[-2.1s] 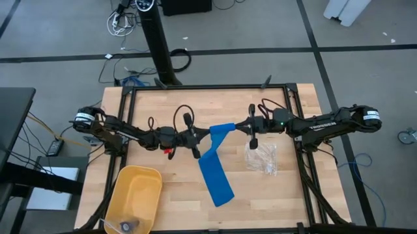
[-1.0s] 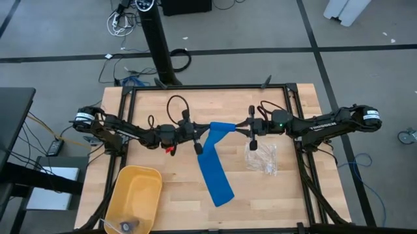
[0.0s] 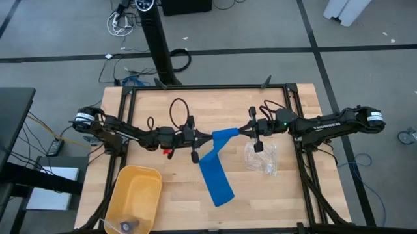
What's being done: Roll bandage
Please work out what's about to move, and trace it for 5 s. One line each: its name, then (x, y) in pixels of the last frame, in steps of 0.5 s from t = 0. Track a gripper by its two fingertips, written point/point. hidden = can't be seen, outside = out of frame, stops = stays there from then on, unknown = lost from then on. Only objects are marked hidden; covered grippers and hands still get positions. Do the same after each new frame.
robot's left gripper: (214, 136)/(215, 137) (214, 135)/(214, 137) (214, 136)/(214, 137) (215, 139)/(215, 140) (212, 125)/(212, 126) (213, 126)/(214, 128) (212, 126)/(212, 126) (215, 134)/(215, 134) (213, 131)/(213, 131) (208, 125)/(210, 128) (211, 129)/(213, 133)
robot's right gripper: (234, 132)/(234, 132) (235, 134)/(235, 134) (234, 134)/(234, 134) (227, 134)/(227, 134) (229, 141)/(229, 141) (229, 141)/(228, 139) (229, 140)/(227, 134) (227, 127)/(228, 121) (227, 127)/(227, 127) (232, 127)/(232, 126) (232, 126)/(232, 126)

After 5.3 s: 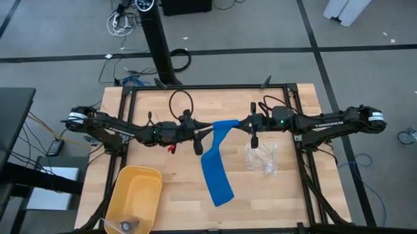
blue bandage: (217, 164) (217, 164) (217, 164) (217, 164) (217, 157) (217, 142) (213, 130) (212, 126) (212, 127) (213, 126) (208, 128)
robot's left gripper: (212, 125)/(214, 129) (214, 126)/(215, 130) (217, 126)/(218, 129) (217, 126)/(217, 126) (214, 118)/(215, 119) (209, 108)/(210, 108) (202, 96)/(202, 96) (199, 92)/(199, 92) (201, 95)/(201, 95) (201, 98)/(201, 98) (196, 116)/(196, 117)
robot's right gripper: (232, 126)/(232, 125) (232, 126)/(232, 125) (232, 127)/(232, 126) (232, 127)/(232, 126) (232, 125)/(233, 119) (233, 135)/(232, 126) (235, 162)/(232, 156) (230, 167)/(228, 161) (229, 167)/(228, 165) (229, 155)/(228, 155) (229, 134)/(229, 134)

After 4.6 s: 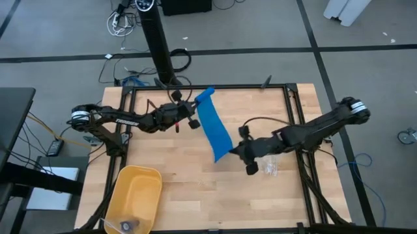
blue bandage: (214, 125) (207, 128) (205, 126) (207, 121) (209, 115) (211, 113) (209, 128) (203, 157) (205, 154) (208, 150) (209, 142)
robot's left gripper: (200, 101)/(201, 102) (195, 118)/(195, 119) (195, 127)/(195, 128) (195, 137)/(195, 138) (199, 145)/(199, 146) (205, 161)/(205, 161) (208, 169)/(208, 170) (206, 162)/(207, 162) (202, 156)/(202, 157) (203, 146)/(203, 147) (202, 137)/(202, 138)
robot's right gripper: (230, 151)/(230, 151) (228, 132)/(228, 132) (220, 112)/(220, 112) (223, 91)/(223, 91) (223, 73)/(223, 73) (220, 59)/(220, 59) (207, 74)/(208, 72) (226, 94)/(226, 87) (230, 126)/(229, 121) (223, 148)/(220, 140) (216, 159)/(212, 150)

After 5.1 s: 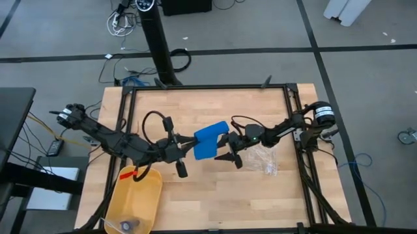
blue bandage: (208, 140) (209, 135) (206, 133) (202, 140) (200, 137) (197, 135) (194, 138) (193, 137) (194, 135) (199, 134) (204, 138)
robot's left gripper: (202, 137)/(202, 138) (201, 129)/(201, 130) (194, 117)/(194, 117) (179, 118)/(180, 119) (176, 126)/(176, 126) (182, 131)/(182, 131) (172, 124)/(172, 125) (161, 117)/(161, 117) (172, 133)/(172, 133) (182, 154)/(183, 155) (192, 177)/(192, 178)
robot's right gripper: (214, 159)/(211, 149) (212, 156)/(211, 153) (215, 168)/(215, 168) (222, 173)/(222, 173) (213, 160)/(213, 160) (208, 146)/(208, 146) (211, 158)/(211, 158) (212, 162)/(212, 162) (209, 143)/(209, 143) (206, 106)/(206, 106) (206, 96)/(206, 96)

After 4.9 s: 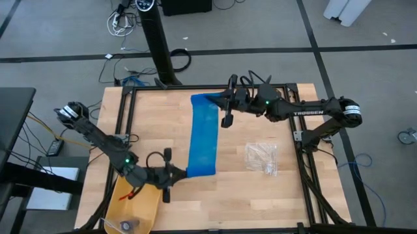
blue bandage: (204, 136) (203, 142) (203, 145) (199, 163) (201, 165) (203, 156) (206, 153) (206, 151) (206, 147) (207, 143) (209, 138)
robot's left gripper: (191, 175)/(191, 176) (192, 177)/(192, 178) (192, 176)/(192, 177) (192, 177)/(192, 177) (192, 166)/(192, 167) (193, 161)/(193, 161) (194, 154)/(194, 155) (194, 152)/(194, 153) (190, 140)/(190, 141) (181, 129)/(181, 129) (191, 137)/(192, 138)
robot's right gripper: (206, 95)/(206, 95) (205, 105)/(205, 105) (205, 111)/(207, 102) (205, 115)/(206, 106) (221, 133)/(219, 123) (221, 157)/(218, 148) (217, 166)/(212, 155) (215, 163)/(212, 155) (219, 174)/(219, 173) (232, 177)/(232, 177) (223, 149)/(223, 149)

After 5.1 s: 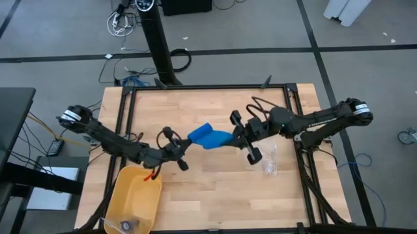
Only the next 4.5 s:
blue bandage: (209, 136) (213, 134) (214, 135) (214, 136) (214, 137) (214, 140) (215, 144) (216, 147) (217, 151) (218, 155)
robot's left gripper: (194, 139)/(194, 140) (201, 147)/(201, 147) (208, 160)/(208, 161) (208, 164)/(208, 164) (208, 164)/(208, 164) (207, 164)/(207, 165) (207, 171)/(207, 171) (208, 174)/(208, 175) stops
robot's right gripper: (221, 144)/(221, 144) (217, 124)/(217, 124) (207, 106)/(207, 106) (204, 111)/(204, 105) (204, 114)/(206, 105) (207, 121)/(209, 113) (209, 118)/(212, 111) (217, 131)/(218, 124) (216, 147)/(216, 138) (218, 145)/(217, 134)

